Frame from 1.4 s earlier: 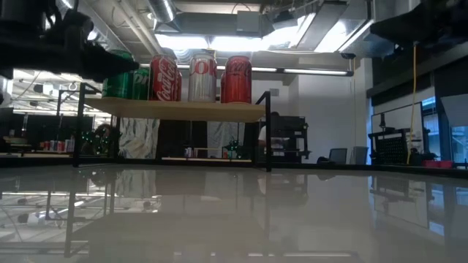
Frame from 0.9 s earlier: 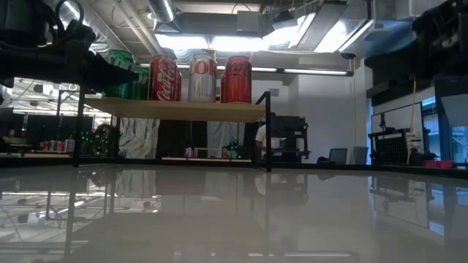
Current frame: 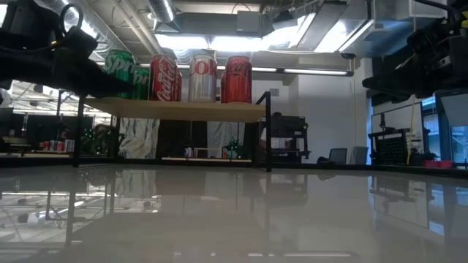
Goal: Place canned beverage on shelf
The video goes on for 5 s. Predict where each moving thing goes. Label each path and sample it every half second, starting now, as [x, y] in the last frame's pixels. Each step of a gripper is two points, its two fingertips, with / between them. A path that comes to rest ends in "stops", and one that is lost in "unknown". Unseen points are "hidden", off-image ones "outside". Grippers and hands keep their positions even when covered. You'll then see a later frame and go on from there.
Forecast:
robot's left gripper: [133, 98]/[133, 98] [127, 100]/[127, 100] [124, 103]/[124, 103] [125, 80]/[125, 80] [123, 64]/[123, 64] [127, 70]/[127, 70] stops
robot's right gripper: [362, 85]/[362, 85] [362, 85]/[362, 85] [362, 84]/[362, 84] [362, 84]/[362, 84] [361, 85]/[361, 85] [360, 72]/[360, 72] [361, 82]/[361, 82] stops

